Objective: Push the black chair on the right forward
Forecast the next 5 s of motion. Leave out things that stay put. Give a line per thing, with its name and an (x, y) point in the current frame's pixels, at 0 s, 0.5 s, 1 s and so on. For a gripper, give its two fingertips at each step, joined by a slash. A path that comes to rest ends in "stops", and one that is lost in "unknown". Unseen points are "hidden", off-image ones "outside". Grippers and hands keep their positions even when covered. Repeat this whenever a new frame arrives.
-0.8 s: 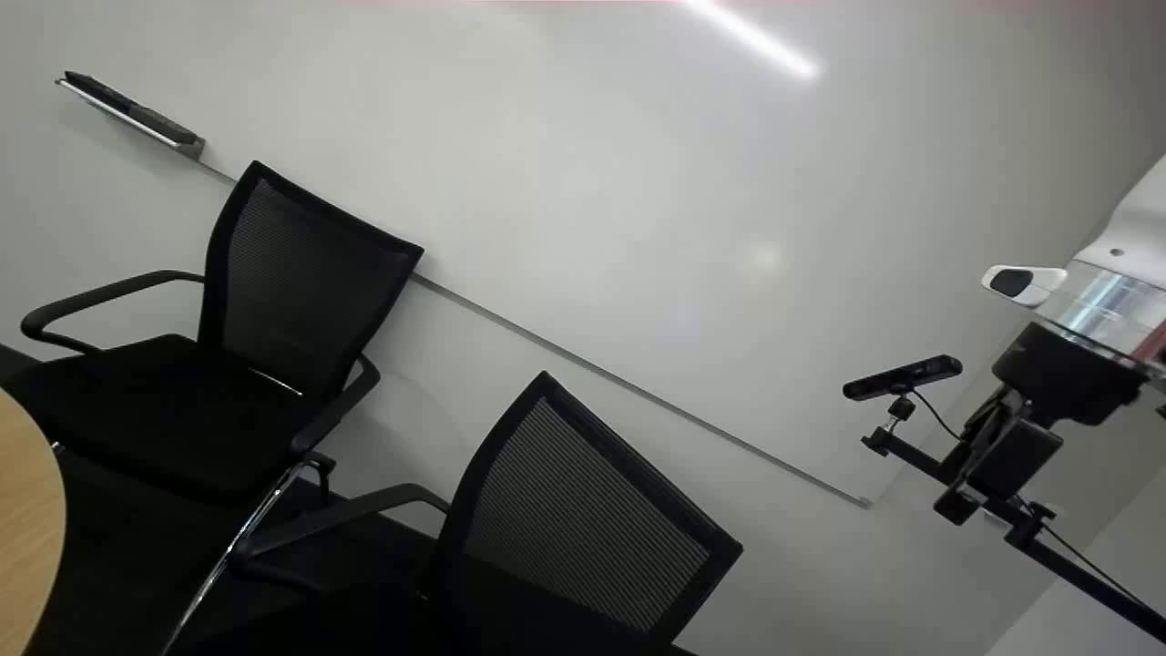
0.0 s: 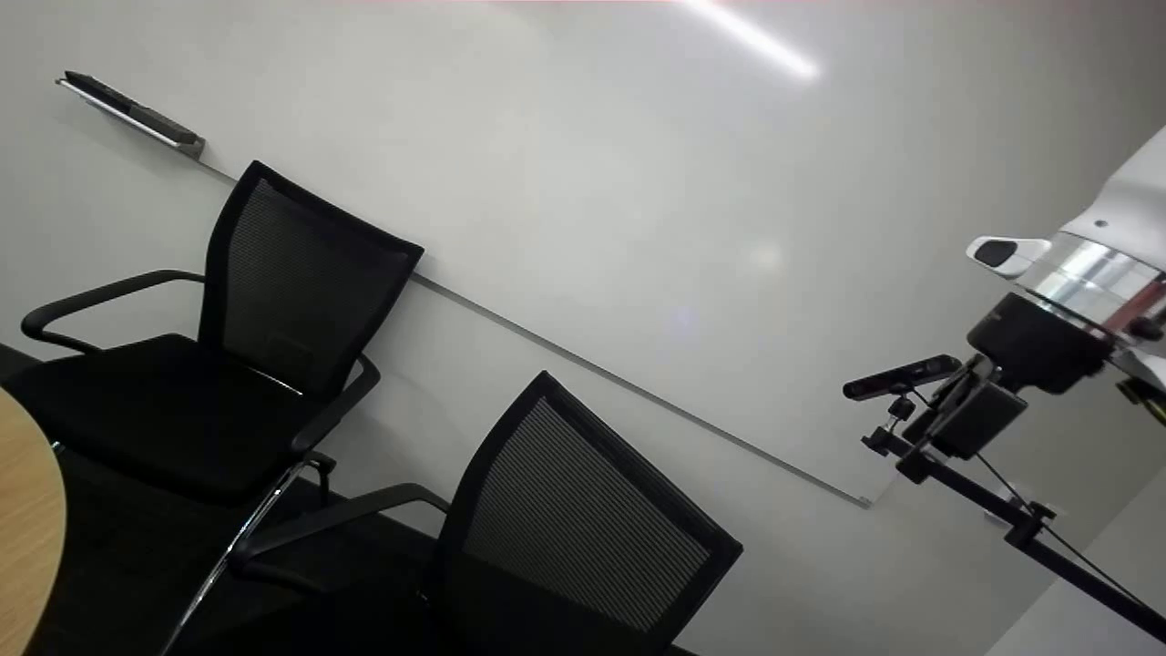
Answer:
gripper: (906, 439)/(903, 469) (809, 380)/(793, 393) (754, 404)/(731, 411) (743, 425)/(720, 433) (719, 408)/(694, 413) (676, 400)/(650, 401) (666, 428)/(644, 428) (655, 456)/(633, 457) (644, 476)/(627, 477) (638, 480)/(633, 480) (633, 486)/(632, 487)

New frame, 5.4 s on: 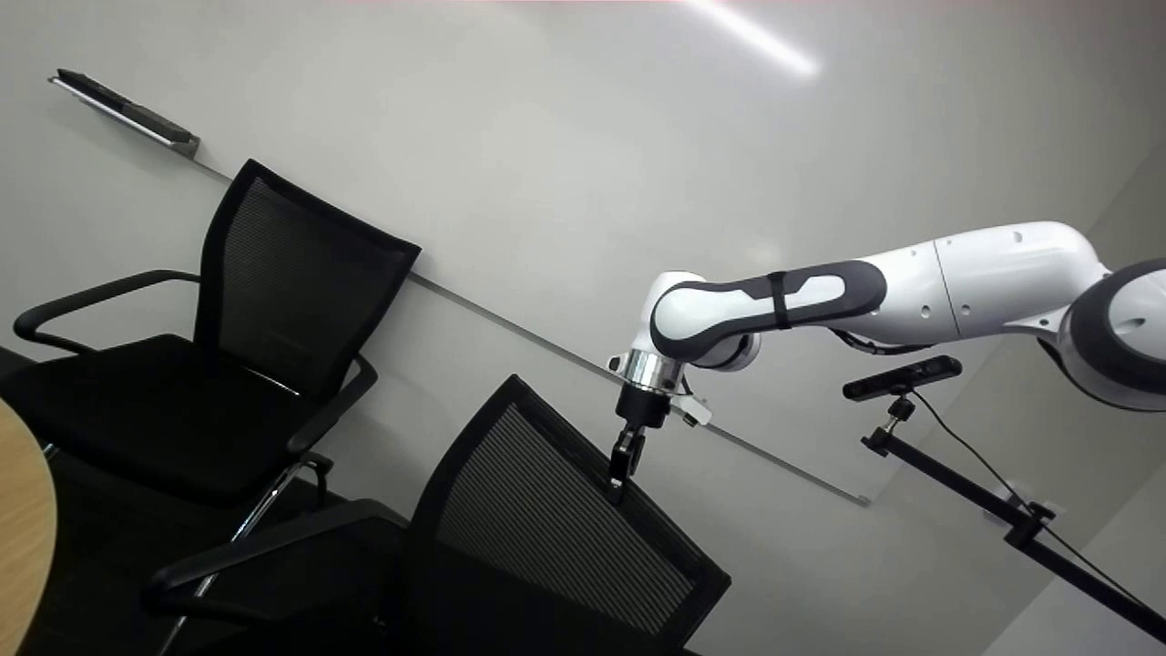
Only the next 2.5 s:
black mesh-back chair: (470, 583) (418, 584) (372, 585) (361, 583) (350, 582) (343, 581)
gripper: (612, 500)/(611, 501) (560, 512)/(559, 513) (516, 521)/(515, 523) (487, 522)/(485, 528) (522, 465)/(514, 484) (609, 396)/(606, 414)

